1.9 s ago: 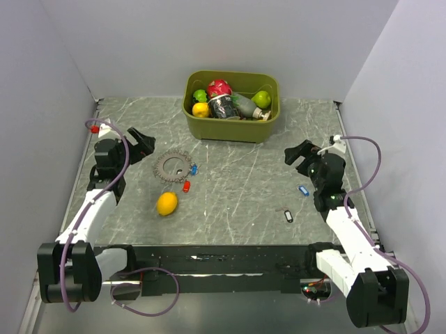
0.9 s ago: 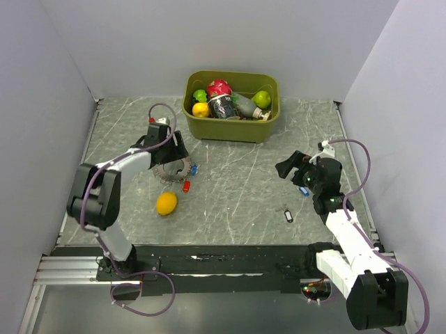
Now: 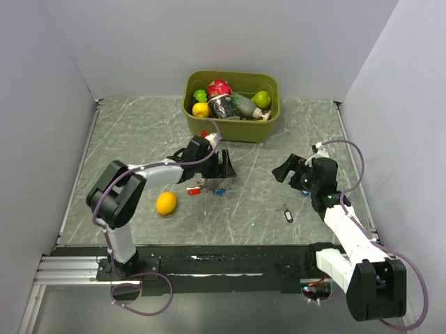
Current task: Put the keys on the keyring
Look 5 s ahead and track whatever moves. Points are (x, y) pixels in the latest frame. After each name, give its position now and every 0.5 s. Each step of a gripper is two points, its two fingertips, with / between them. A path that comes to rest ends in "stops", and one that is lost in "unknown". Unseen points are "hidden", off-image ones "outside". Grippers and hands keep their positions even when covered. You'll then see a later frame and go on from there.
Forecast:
large metal keyring disc: (214, 175) (218, 177) (218, 177) (226, 182) (227, 185) (227, 186) (227, 186) (233, 198) (235, 209) (236, 213) (236, 213)
key with red tag: (194, 191) (196, 191) (196, 191) (203, 194) (207, 201) (208, 203) (208, 203) (212, 212) (215, 225) (216, 231) (216, 231)
key with blue tag: (219, 191) (221, 193) (221, 193) (228, 199) (234, 202) (236, 203) (236, 203) (241, 215) (245, 227) (246, 232) (246, 232)
key with black tag: (201, 182) (202, 185) (202, 185) (207, 187) (210, 193) (210, 194) (210, 194) (212, 203) (214, 215) (215, 221) (215, 221)
robot's left gripper: (219, 175)/(235, 175) (191, 148)/(209, 146) (183, 164)/(201, 159) (208, 173)/(223, 173) (203, 167)/(222, 170) (196, 171)/(214, 173) (204, 180)/(218, 183) (215, 189)/(220, 191) (207, 204)/(226, 210) (203, 197)/(221, 198) (209, 208)/(222, 208)
robot's right gripper: (274, 171)/(291, 176) (261, 175)/(279, 178) (247, 177)/(266, 177) (253, 179)/(273, 179) (253, 180)/(273, 180) (250, 184)/(270, 183) (251, 184)/(271, 184) (252, 187)/(272, 186) (252, 187)/(272, 187) (251, 198)/(269, 198) (249, 210)/(260, 209)

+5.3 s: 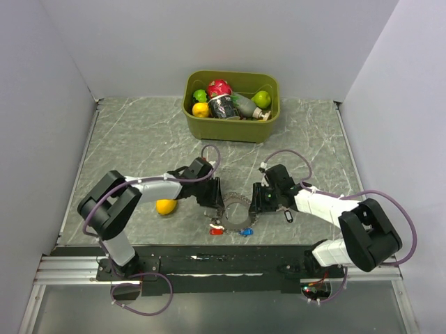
large metal keyring disc: (236, 213) (233, 207) (231, 205) (231, 205) (231, 205) (231, 205) (231, 205) (231, 205) (231, 205) (232, 202) (235, 200)
key with blue tag: (246, 232) (238, 230) (235, 229) (235, 229) (235, 229) (235, 229) (235, 229) (235, 229) (235, 229) (235, 227) (235, 225)
key with black tag: (215, 221) (213, 212) (212, 210) (212, 210) (212, 210) (212, 210) (212, 210) (212, 210) (212, 210) (214, 209) (215, 206)
robot's left gripper: (218, 207)/(223, 207) (215, 183)/(228, 184) (196, 193)/(209, 193) (204, 197)/(210, 197) (206, 201)/(210, 201) (208, 203)/(211, 203) (210, 199)/(213, 199) (207, 197)/(213, 197) (206, 201)/(210, 201) (218, 206)/(220, 206) (207, 194)/(214, 195)
robot's right gripper: (249, 211)/(256, 211) (244, 210)/(253, 210) (243, 205)/(256, 205) (241, 202)/(254, 202) (241, 202)/(254, 202) (241, 202)/(254, 201) (241, 201)/(254, 201) (240, 204)/(253, 203) (248, 206)/(248, 206) (244, 190)/(244, 190) (243, 182)/(245, 182)

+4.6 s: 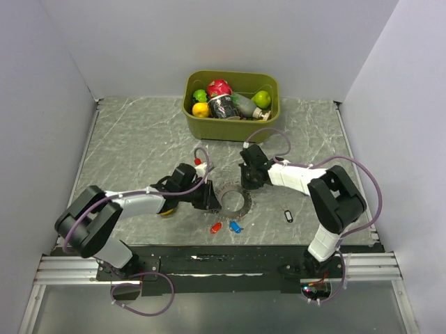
large metal keyring disc: (233, 201) (235, 200) (235, 200) (235, 200) (235, 200) (235, 200) (237, 199) (237, 199) (232, 198) (227, 201) (225, 208)
key with red tag: (216, 228) (217, 224) (217, 224) (217, 224) (217, 224) (217, 224) (219, 222) (223, 221) (226, 220) (238, 221) (239, 226)
key with blue tag: (235, 227) (236, 225) (236, 225) (236, 225) (236, 225) (236, 225) (236, 224) (237, 224) (236, 222) (242, 221) (238, 224)
key with black tag: (214, 209) (215, 206) (215, 206) (215, 206) (215, 206) (216, 206) (218, 206) (223, 209) (226, 211) (232, 211) (233, 216)
robot's left gripper: (218, 206)/(221, 207) (206, 195)/(213, 195) (207, 198)/(214, 196) (208, 197)/(215, 195) (212, 189)/(217, 188) (214, 192)/(216, 192) (215, 194)/(215, 194) (217, 192)/(217, 192) (218, 190)/(218, 190) (221, 189)/(221, 189) (225, 197)/(225, 197)
robot's right gripper: (244, 189)/(244, 189) (240, 181)/(244, 180) (227, 190)/(230, 190) (219, 190)/(220, 190) (218, 193)/(219, 193) (218, 193)/(218, 193) (219, 193)/(219, 193) (220, 190)/(224, 189) (226, 189)/(235, 182) (225, 196)/(228, 184) (230, 202)/(230, 191)

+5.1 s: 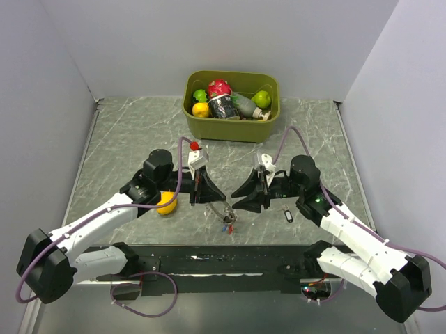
large metal keyring disc: (222, 209) (224, 208) (225, 207) (231, 206) (233, 209) (234, 223) (238, 223) (238, 206) (241, 196) (240, 200) (239, 204)
key with red tag: (230, 229) (225, 232) (227, 234) (238, 233) (236, 237) (230, 254) (240, 254) (237, 233) (246, 223) (244, 229) (241, 234)
key with blue tag: (225, 227) (222, 231) (224, 233) (235, 233) (235, 236) (230, 251) (239, 252) (236, 232) (245, 223) (242, 228) (239, 233)
key with black tag: (229, 219) (225, 223) (227, 222) (235, 219) (235, 226) (233, 240) (240, 240) (238, 225) (245, 216) (243, 219) (241, 223)
robot's left gripper: (225, 198)/(225, 198) (228, 199)/(228, 199) (229, 196)/(229, 198) (216, 172)/(218, 186) (222, 188)/(221, 200) (228, 196)/(227, 208) (230, 197)/(228, 208) (233, 198)/(232, 207) (241, 209)/(239, 219) (234, 192)/(235, 204) (230, 186)/(231, 197)
robot's right gripper: (232, 205)/(231, 196) (231, 205)/(230, 197) (229, 199)/(229, 199) (236, 193)/(236, 193) (237, 202)/(237, 202) (242, 217)/(242, 217) (243, 217)/(243, 217) (242, 195)/(242, 195) (243, 187)/(243, 187) (243, 188)/(243, 188) (243, 196)/(243, 196)

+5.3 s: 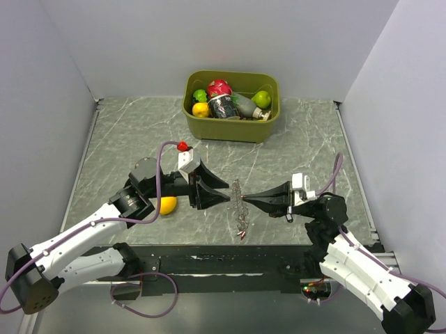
large metal keyring disc: (240, 205) (236, 219) (235, 213) (222, 210) (216, 211) (216, 211) (218, 210) (223, 209) stops
key with red tag: (242, 236) (241, 244) (241, 238) (225, 236) (216, 238) stops
key with blue tag: (240, 234) (239, 243) (243, 234) (236, 230) (231, 231) stops
key with black tag: (242, 224) (238, 231) (236, 226) (222, 220) (215, 218) (215, 218) (216, 217) (219, 217) stops
robot's left gripper: (228, 186)/(230, 197) (226, 184)/(228, 196) (226, 184)/(229, 196) (224, 184)/(229, 197) (218, 180)/(224, 191) (204, 179)/(213, 183) (200, 188)/(209, 190) (198, 195)/(207, 196) (200, 200)/(208, 200) (202, 196)/(207, 197) (204, 205)/(206, 206)
robot's right gripper: (243, 196)/(243, 196) (240, 209)/(240, 209) (236, 206)/(236, 206) (226, 206)/(230, 193) (224, 201)/(231, 185) (214, 198)/(214, 198) (223, 206)/(223, 206) (231, 205)/(231, 205) (233, 202)/(233, 202) (230, 202)/(230, 202) (229, 204)/(229, 204)

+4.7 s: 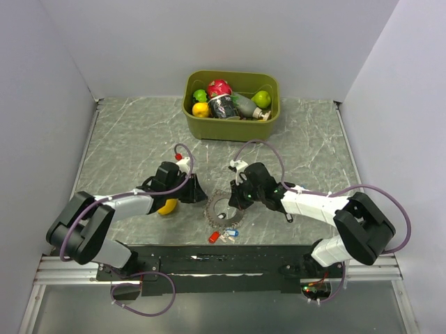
robot's left gripper: (203, 197)/(207, 198) (206, 210)/(208, 210) (203, 202)/(209, 204) (200, 202)/(207, 204) (198, 193)/(206, 196) (196, 187)/(206, 191) (199, 195)/(207, 201) (200, 191)/(207, 198) (204, 198)/(208, 206) (207, 203)/(210, 210) (206, 207)/(208, 211)
robot's right gripper: (229, 203)/(229, 203) (229, 204)/(229, 204) (228, 205)/(228, 205) (228, 206)/(228, 206) (227, 205)/(227, 205) (231, 211)/(231, 211) (234, 213)/(234, 213) (236, 212)/(236, 212) (237, 211)/(237, 211) stops

